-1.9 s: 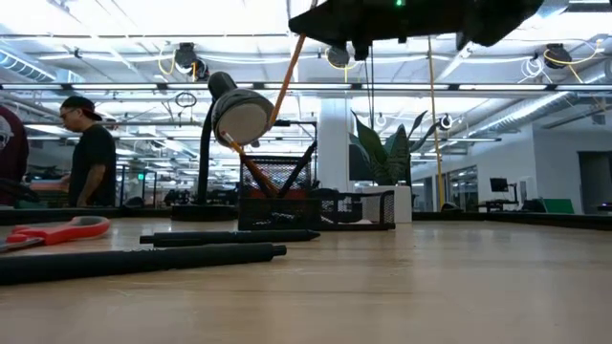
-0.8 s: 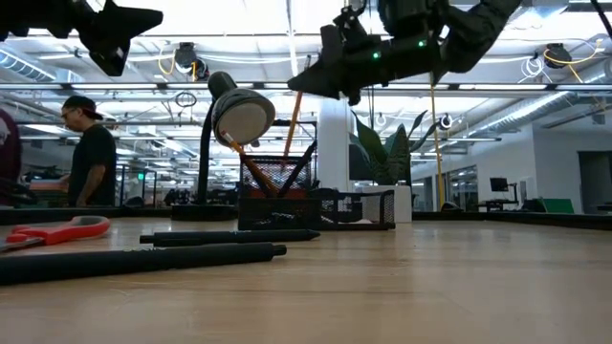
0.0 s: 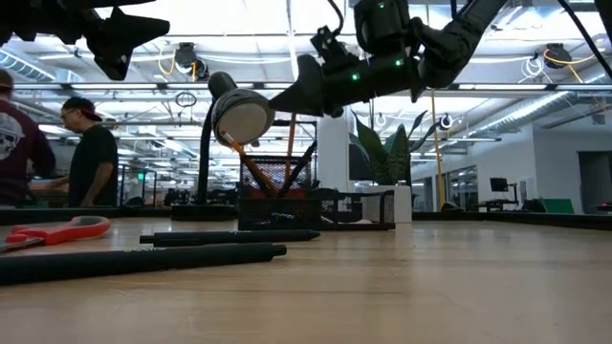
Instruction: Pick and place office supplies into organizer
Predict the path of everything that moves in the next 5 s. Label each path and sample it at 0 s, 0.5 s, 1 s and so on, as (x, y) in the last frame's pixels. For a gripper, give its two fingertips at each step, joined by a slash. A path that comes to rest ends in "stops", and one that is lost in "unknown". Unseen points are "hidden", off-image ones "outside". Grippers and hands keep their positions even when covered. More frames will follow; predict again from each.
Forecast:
orange pencil: (291, 145) (291, 175) stops
black pen: (229, 237) (229, 237) (229, 237) (229, 237) (229, 237) (229, 237) (229, 237) (229, 237) (231, 236) (233, 235) (226, 194)
robot's left gripper: (171, 24)/outside (171, 25)/outside (171, 25)/outside (171, 25)/outside (171, 24)/outside (171, 24)/outside (171, 25)/outside (172, 17)/outside (172, 18)/outside (174, 11)/outside (180, 38)/(176, 6)
robot's right gripper: (272, 108)/(277, 110) (264, 69)/(274, 77) (257, 54)/(265, 66) (259, 56)/(258, 67) (348, 139)/(332, 141) (322, 179)/(310, 180) (297, 218)/(287, 215) (292, 241)/(284, 237) (297, 251)/(288, 247) (294, 250)/(292, 249) (278, 210)/(277, 211)

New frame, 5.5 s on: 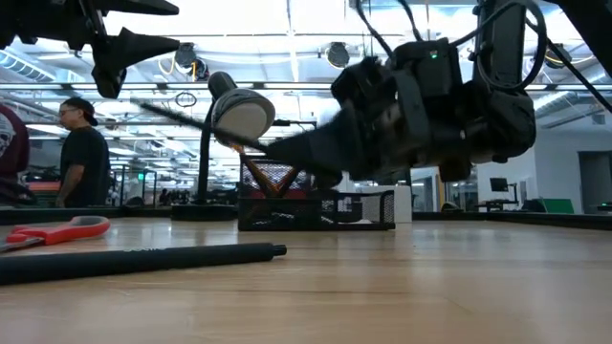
black pen: (214, 130) (221, 86) (216, 71) (206, 61) (209, 60) (212, 59) (212, 60) (215, 63) (221, 68) (231, 69) (258, 77)
robot's left gripper: (182, 42)/(178, 11) (182, 41)/(179, 10) (183, 50)/(182, 20) (191, 66)/(194, 37) (192, 58)/(194, 28) (193, 53)/(194, 34) (193, 47)/(193, 41) (200, 45)/(200, 41) (205, 47)/(205, 43) (213, 53)/(213, 50) (248, 47)/(251, 44)
robot's right gripper: (268, 152)/(267, 154) (264, 118)/(263, 120) (255, 85)/(255, 89) (244, 72)/(244, 76) (247, 74)/(247, 77) (247, 72)/(247, 75) (247, 71)/(247, 76) (242, 78)/(242, 84) (256, 120)/(255, 125) (310, 161)/(300, 178) (307, 148)/(297, 165)

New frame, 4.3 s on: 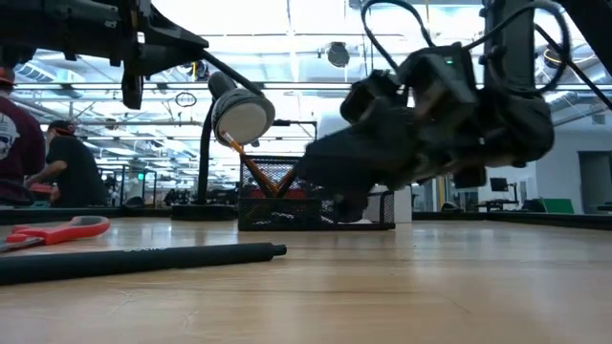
black pen: (222, 67) (249, 75) (267, 89) (266, 114) (259, 135) (256, 150) (252, 165) (251, 174) stops
robot's left gripper: (208, 50)/(208, 44) (239, 48)/(242, 42) (268, 80)/(271, 76) (266, 88)/(268, 86) (261, 112)/(265, 110) (259, 120)/(268, 114) (263, 111)/(284, 90) (270, 63)/(278, 19) (222, 2)/outside outside outside
robot's right gripper: (301, 158)/(293, 173) (307, 148)/(297, 165) (307, 150)/(297, 167) (308, 154)/(298, 171) (304, 156)/(295, 172) (302, 157)/(294, 172) (302, 157)/(294, 172) (326, 188)/(309, 193) (283, 197)/(270, 195) (263, 206)/(250, 203) (245, 263)/(234, 255)

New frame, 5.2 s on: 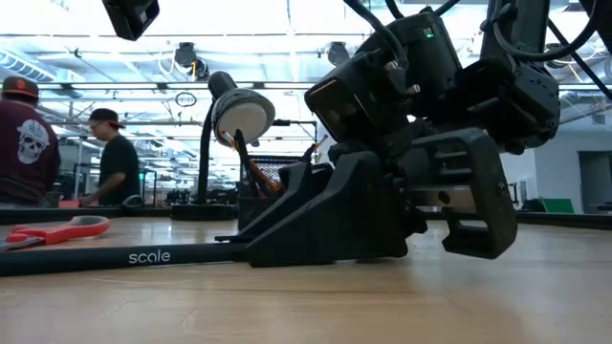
black pen with white logo: (115, 258) (126, 247) (142, 220) (169, 129) (173, 71) (170, 64) (166, 57) (162, 56) (167, 63) (190, 29) hidden
robot's left gripper: outside outside outside (188, 31)/outside (131, 74)/outside (97, 118)/(124, 12) (89, 114)/(113, 8) (109, 82)/(115, 50) (118, 74)/(120, 61) (160, 45)/(160, 37) outside
robot's right gripper: (250, 275)/(239, 267) (245, 271)/(243, 270) (265, 215)/(263, 214) (290, 132)/(286, 133) (282, 103)/(279, 104) (281, 99)/(278, 100) (274, 82)/(271, 84) (274, 83)/(270, 84) (274, 41)/(264, 48) outside outside

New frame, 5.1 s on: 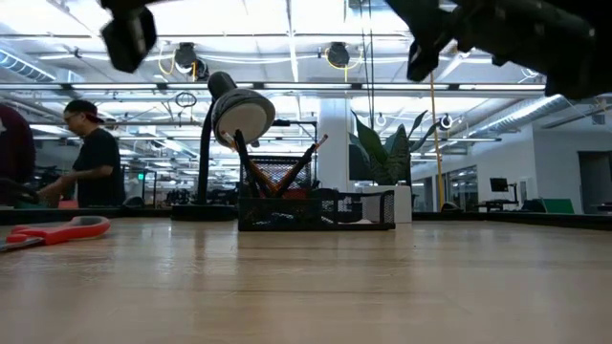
black pen with white logo: hidden hidden hidden hidden hidden (270, 1) (268, 41) (271, 83) (281, 90) (292, 93) (291, 127)
robot's left gripper: outside outside outside outside outside (260, 12)/outside (231, 64)/(239, 19) (213, 52)/(219, 5) (212, 43)/outside (206, 32)/outside outside
robot's right gripper: outside outside/(332, 21) outside outside outside outside (297, 8)/(296, 13) (292, 56)/(293, 59) (275, 77)/(276, 78) (297, 67)/(299, 68) (294, 93)/(295, 94)

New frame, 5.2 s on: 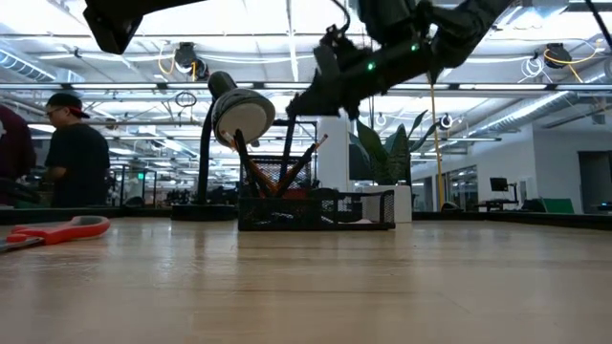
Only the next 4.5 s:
black pen with white logo: (289, 140) (285, 172) (287, 175) (295, 176) stops
robot's left gripper: outside outside outside outside outside outside outside outside outside (96, 62)/outside
robot's right gripper: (289, 113)/(290, 114) (282, 150)/(284, 151) (276, 139)/(282, 141) (253, 99)/(259, 106) (249, 70)/(244, 82) (245, 95)/(239, 105) (285, 156)/(270, 161) (284, 156)/(272, 165) (281, 145)/(269, 157) (297, 160)/(283, 170)

